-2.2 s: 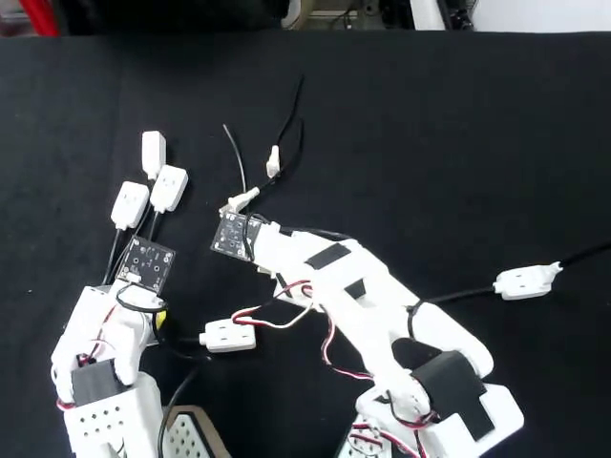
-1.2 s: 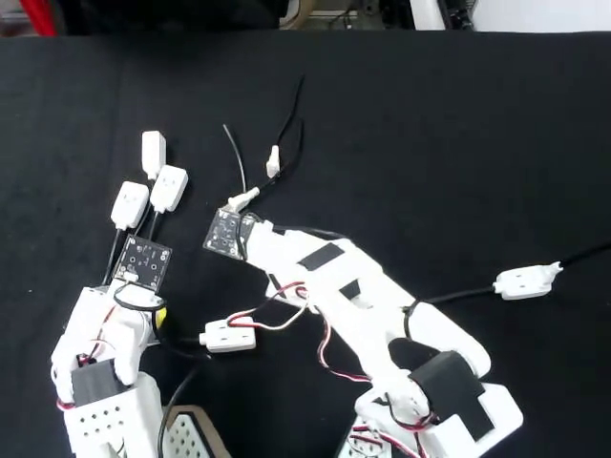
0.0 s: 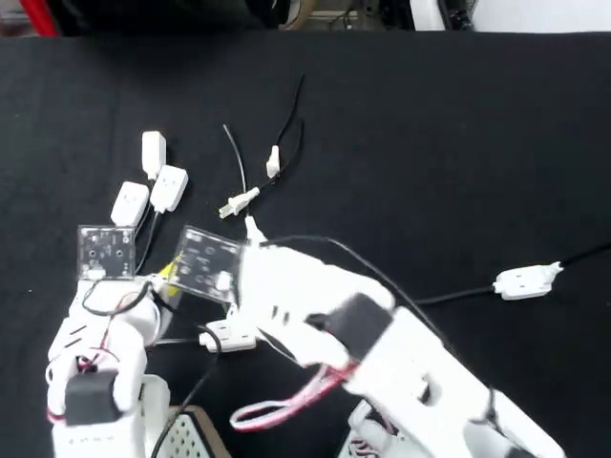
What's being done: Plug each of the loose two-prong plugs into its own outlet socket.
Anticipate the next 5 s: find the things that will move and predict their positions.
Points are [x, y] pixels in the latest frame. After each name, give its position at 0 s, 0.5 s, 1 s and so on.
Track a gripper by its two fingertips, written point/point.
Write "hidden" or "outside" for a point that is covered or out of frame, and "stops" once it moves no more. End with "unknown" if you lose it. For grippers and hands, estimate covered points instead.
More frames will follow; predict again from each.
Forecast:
left gripper: [129, 254]/[186, 255] [146, 247]/[204, 247] [162, 246]/[220, 264] [158, 235]/[210, 248] [152, 237]/[206, 246] [147, 243]/[203, 250] [137, 254]/[190, 257] [131, 260]/[182, 260] stops
right gripper: [230, 301]/[240, 282] [239, 297]/[250, 280] [238, 295]/[250, 278] [240, 294]/[251, 277] [252, 286]/[264, 270] [265, 279]/[279, 263] [279, 282]/[292, 267] [290, 287]/[304, 273] [293, 295]/[306, 281] [293, 302]/[306, 287] [277, 300]/[289, 285]

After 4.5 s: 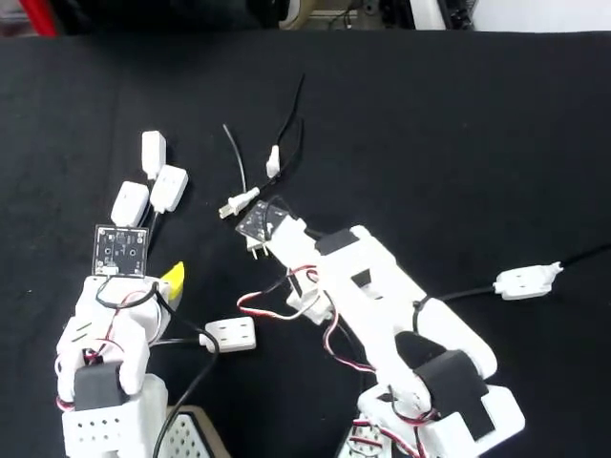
left gripper: [131, 260]/[182, 261] [129, 258]/[182, 259] [128, 257]/[182, 256] [126, 255]/[180, 255] [136, 255]/[191, 263] [157, 259]/[212, 275] [164, 262]/[217, 276] [170, 265]/[222, 277] [149, 267]/[199, 271] [111, 268]/[160, 261] [110, 268]/[159, 261]
right gripper: [293, 302]/[306, 287] [277, 300]/[289, 285] [260, 299]/[272, 282] [239, 303]/[250, 285] [222, 310]/[233, 292] [223, 310]/[233, 291] [228, 311]/[239, 292] [233, 312]/[246, 293] [243, 313]/[256, 294] [249, 326]/[262, 304] [249, 344]/[262, 321]

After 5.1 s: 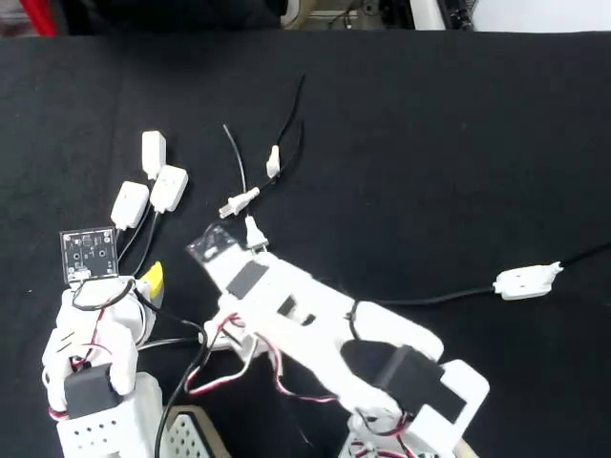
right gripper: [253, 344]/[265, 323] [263, 329]/[283, 308] [251, 372]/[270, 343] [253, 364]/[271, 340] [255, 355]/[272, 337] [276, 325]/[293, 312] [306, 288]/[322, 277] [302, 291]/[317, 278] [298, 294]/[311, 279] [292, 286]/[306, 272] [289, 275]/[302, 261]

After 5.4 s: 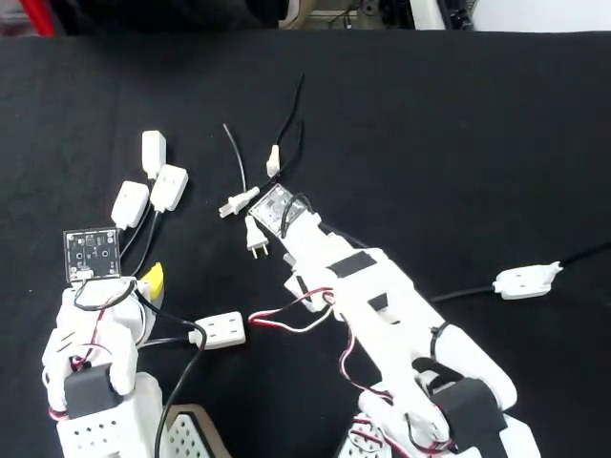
left gripper: [111, 268]/[159, 262] [111, 268]/[159, 262] [111, 268]/[160, 262] [111, 268]/[160, 262] [111, 268]/[160, 262] [155, 244]/[208, 247] [183, 228]/[237, 238] [185, 227]/[238, 237] [184, 226]/[237, 231] [92, 256]/[141, 235] [36, 285]/[72, 251]
right gripper: [289, 269]/[303, 255] [288, 267]/[302, 253] [288, 268]/[302, 254] [288, 268]/[302, 254] [288, 269]/[302, 255] [257, 274]/[269, 258] [238, 277]/[250, 260] [238, 278]/[250, 261] [240, 273]/[254, 258] [237, 266]/[251, 250] [219, 301]/[233, 284]

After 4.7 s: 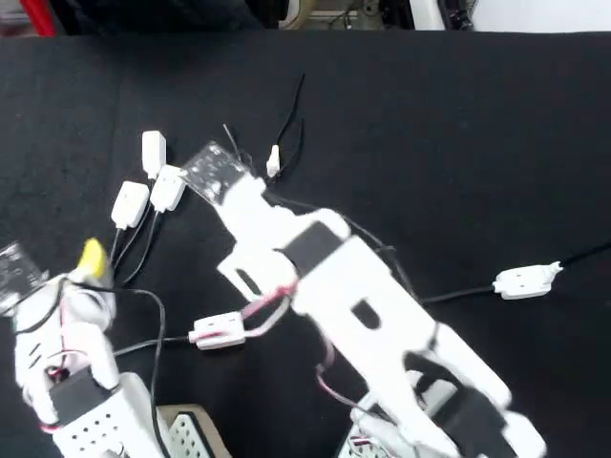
left gripper: [46, 271]/[94, 239] [35, 287]/[70, 253] [33, 288]/[68, 255] [53, 279]/[92, 252] [86, 264]/[131, 248] [119, 248]/[171, 244] [167, 267]/[199, 284] [199, 300]/[204, 341] [220, 314]/[222, 348] [229, 287]/[248, 311] [233, 273]/[259, 297]
right gripper: [236, 263]/[249, 247] [217, 312]/[230, 296] [220, 316]/[233, 300] [241, 296]/[256, 281] [271, 271]/[287, 258] [301, 246]/[318, 235] [326, 239]/[343, 230] [339, 240]/[357, 232] stops

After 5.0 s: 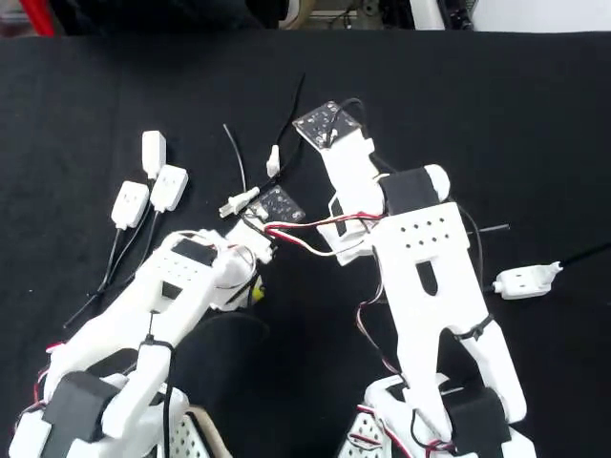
white outlet socket with black cord: hidden [233, 288] [233, 288] [233, 288] [233, 288] [234, 289] [235, 289] [237, 289] [260, 283] [331, 264] [436, 250]
left gripper: [233, 273]/[259, 297] [160, 252]/[197, 268] [96, 293]/[137, 292] [99, 312]/[128, 307] [101, 315]/[120, 313] stops
right gripper: [342, 240]/[360, 233] [312, 252]/[329, 242] [258, 276]/[273, 263] [234, 267]/[249, 253] [236, 272]/[251, 258] [239, 275]/[254, 262] [242, 278]/[257, 265] [247, 278]/[262, 266] [271, 274]/[286, 261] [347, 256]/[364, 245] [455, 244]/[473, 241]

